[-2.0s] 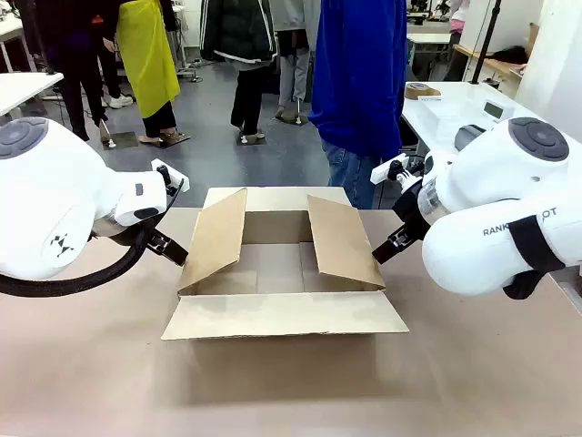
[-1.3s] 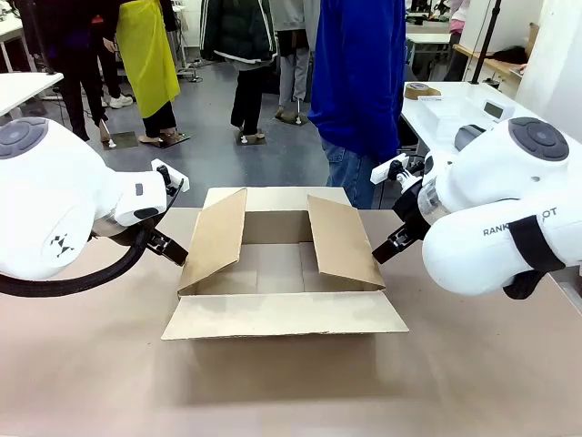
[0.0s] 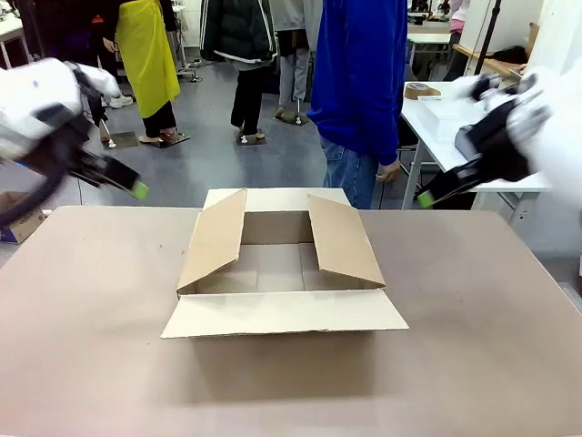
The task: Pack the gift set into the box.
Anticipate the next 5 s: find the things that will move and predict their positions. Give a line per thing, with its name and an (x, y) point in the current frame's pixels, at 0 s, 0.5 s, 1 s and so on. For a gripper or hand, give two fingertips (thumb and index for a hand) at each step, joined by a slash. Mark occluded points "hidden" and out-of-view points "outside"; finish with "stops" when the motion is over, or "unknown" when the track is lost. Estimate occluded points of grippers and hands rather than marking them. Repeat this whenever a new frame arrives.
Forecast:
white digital clock: (497, 110) (497, 110) (497, 110) (497, 110) (496, 108) (495, 106) (459, 101) hidden hidden hidden (436, 107)
hand on the left: (376, 178)/(384, 181) (376, 178)/(384, 181) (377, 178)/(385, 181) (373, 178)/(381, 183) outside outside (378, 179)/(387, 184) (379, 181)/(387, 185) (376, 183)/(384, 187) (373, 183)/(381, 188) (356, 180)/(366, 184)
hand on the right: outside outside (411, 98)/(407, 106) (472, 84)/(479, 88) (482, 85)/(491, 88) (492, 85)/(502, 88) (464, 90)/(474, 89) (443, 103)/(454, 101) (441, 106)/(452, 107) (455, 92)/(467, 90) outside
robot's left gripper: (138, 191)/(100, 180) outside outside outside outside (135, 183)/(109, 206) (122, 178)/(99, 202) (126, 180)/(102, 203) (233, 195)/(188, 199) (247, 213)/(198, 208) (248, 220)/(199, 221)
robot's right gripper: (464, 188)/(427, 199) outside/(572, 169) outside outside outside (424, 186)/(394, 151) (381, 253)/(341, 235) (377, 244)/(338, 225) (371, 240)/(332, 222) stops

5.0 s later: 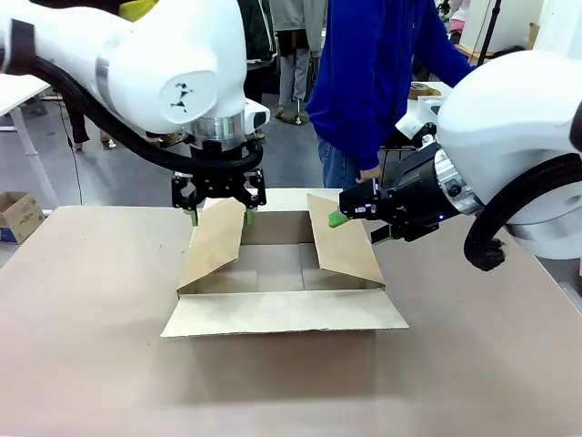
hand on the left: (356, 180)/(366, 184) (366, 181)/(376, 186) (377, 182)/(385, 186) (378, 182)/(386, 187) (375, 182)/(383, 187) outside outside outside outside (376, 181)/(383, 186) outside
hand on the right: outside outside (447, 96)/(459, 97) (439, 108)/(451, 110) (441, 105)/(452, 107) outside outside outside outside outside outside
robot's left gripper: (248, 220)/(199, 221) (262, 226)/(216, 222) (242, 227)/(200, 215) (214, 207)/(169, 194) (178, 208)/(128, 202) (154, 228)/(109, 235) stops
robot's right gripper: (372, 241)/(333, 222) (372, 241)/(333, 222) (372, 241)/(333, 222) (372, 241)/(333, 222) (372, 241)/(333, 222) (372, 241)/(333, 222) (372, 241)/(333, 222) (337, 220)/(287, 215) (352, 212)/(303, 218) (333, 227)/(289, 234) (343, 229)/(300, 236)

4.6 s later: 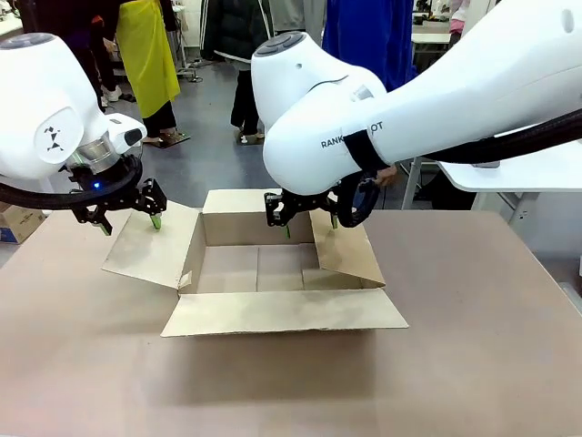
white plastic basket: hidden hidden hidden hidden (449, 117) (449, 117) (449, 117) (445, 117) (436, 117) (425, 120) (414, 130)
grey pencil case: (477, 146) (477, 146) (477, 146) hidden hidden (453, 115) (452, 117) (447, 117) (433, 117) (419, 118) (405, 126)
hand on the left: (376, 181)/(383, 186) outside outside outside (368, 182)/(375, 185) (375, 176)/(379, 183) (420, 151)/(420, 160) (454, 121)/(459, 129) (429, 117)/(433, 127) (401, 111)/(407, 123) (379, 110)/(386, 126)
hand on the right: outside outside outside outside (450, 98)/(464, 96) (456, 106)/(471, 102) (456, 92)/(468, 91) outside outside (433, 97)/(450, 101) (433, 105)/(449, 111)
robot's right gripper: (334, 226)/(290, 233) (346, 230)/(303, 236) (378, 222)/(332, 225) (415, 210)/(366, 202) (455, 225)/(409, 208) (457, 244)/(413, 224) (457, 239)/(412, 218) stops

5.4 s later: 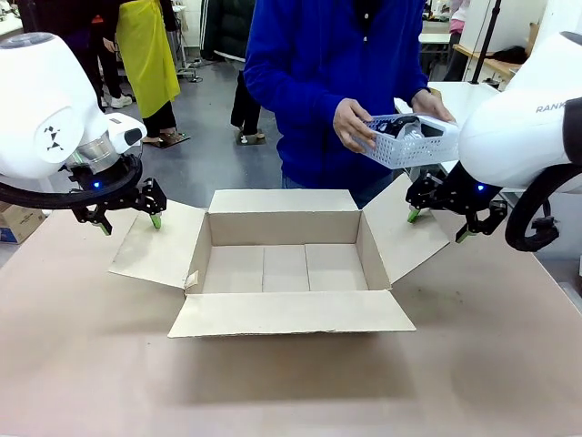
white plastic basket: (406, 139) (385, 135) (326, 148) (289, 216) (284, 255) (285, 261) stops
grey pencil case: (398, 135) (372, 129) (315, 140) (276, 212) (270, 258) (270, 266) stops
white digital clock: (432, 130) (421, 129) (376, 145) (344, 207) (337, 249) (336, 257) stops
hand on the left: (372, 119)/(376, 137) (340, 104)/(330, 124) (282, 111)/(259, 125) (236, 178)/(210, 191) (241, 231)/(204, 248) (266, 179)/(258, 193) outside outside outside (222, 192)/(212, 201) (171, 170)/(185, 187)
hand on the right: (437, 114)/(453, 121) (431, 115)/(440, 125) (389, 125)/(395, 147) (357, 180)/(368, 208) (345, 225)/(361, 248) (326, 170)/(317, 178) (350, 191)/(354, 196) (356, 200)/(363, 206) (353, 200)/(361, 207) (355, 200)/(362, 206) (406, 171)/(391, 185)
robot's left gripper: (156, 225)/(111, 231) (156, 225)/(111, 231) (156, 225)/(111, 231) (156, 225)/(111, 231) (156, 225)/(111, 231) (156, 225)/(111, 231) (156, 225)/(111, 231) (103, 102)/(75, 133) outside/(16, 176) (2, 109)/(15, 157) (1, 113)/(13, 161)
robot's right gripper: (457, 239)/(412, 218) (457, 239)/(412, 218) (457, 239)/(412, 218) (457, 239)/(412, 218) (457, 239)/(413, 218) (457, 239)/(413, 218) (457, 239)/(412, 219) (523, 161)/(496, 111) outside outside outside

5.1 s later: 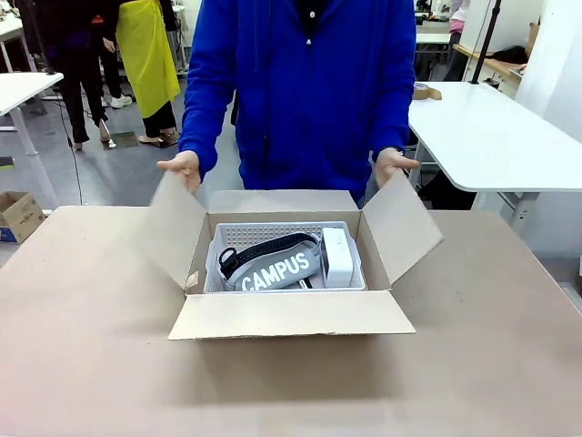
brown cardboard box: (287, 266) (287, 267) (287, 269) (287, 269) (288, 270) (290, 270) (287, 273) (284, 275) stops
hand on the left: (158, 164)/(178, 184) (159, 194)/(177, 218) (160, 224)/(176, 252) (172, 248)/(183, 276) (200, 256)/(197, 279) (216, 235)/(189, 262) (227, 227)/(199, 252) (238, 218)/(210, 241) (250, 210)/(220, 231) stops
hand on the right: (418, 164)/(398, 180) (388, 183)/(389, 200) (358, 202)/(379, 220) (338, 213)/(364, 228) (330, 215)/(345, 222) (316, 222)/(341, 227) (318, 219)/(342, 231) (320, 216)/(344, 235) (322, 214)/(345, 239) stops
robot's left gripper: (1, 113)/(13, 161) (1, 113)/(14, 161) (1, 113)/(14, 161) (1, 113)/(14, 161) (1, 113)/(14, 161) (1, 113)/(14, 161) (1, 113)/(14, 161) (65, 116)/(91, 160) (160, 177)/(192, 200) (175, 180)/(204, 197) (236, 229)/(243, 206)
robot's right gripper: outside outside outside outside outside outside outside (558, 217)/(552, 158) (415, 196)/(423, 140) (401, 201)/(406, 152) (350, 225)/(350, 203)

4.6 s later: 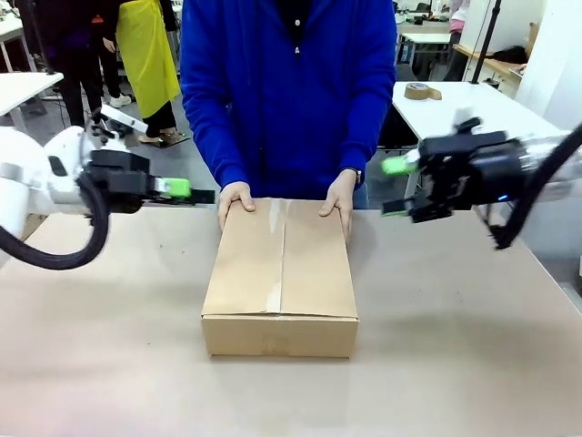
hand on the left: (252, 208)/(222, 229) (252, 209)/(223, 229) (252, 209)/(223, 229) (252, 209)/(222, 229) (252, 209)/(222, 229) (252, 209)/(222, 229) (252, 209)/(222, 229) (252, 210)/(222, 229) (252, 210)/(222, 229) (251, 210)/(222, 228) (277, 202)/(257, 212)
hand on the right: (322, 213)/(346, 239) (322, 214)/(346, 239) (322, 214)/(346, 239) (322, 214)/(346, 241) (322, 214)/(346, 240) (322, 214)/(346, 239) (322, 214)/(346, 239) (322, 214)/(346, 239) (322, 214)/(346, 239) (322, 213)/(346, 238) (331, 206)/(345, 221)
robot's left gripper: (190, 189)/(214, 196) (238, 231)/(243, 207) (238, 232)/(243, 208) (243, 242)/(248, 213) (243, 248)/(246, 219) (248, 253)/(251, 224) (252, 259)/(256, 232) (255, 257)/(258, 232) stops
robot's right gripper: (382, 210)/(384, 169) (350, 225)/(350, 203) (350, 225)/(350, 203) (345, 227)/(343, 215) (333, 210)/(323, 220) (311, 237)/(315, 259) (307, 235)/(306, 259) stops

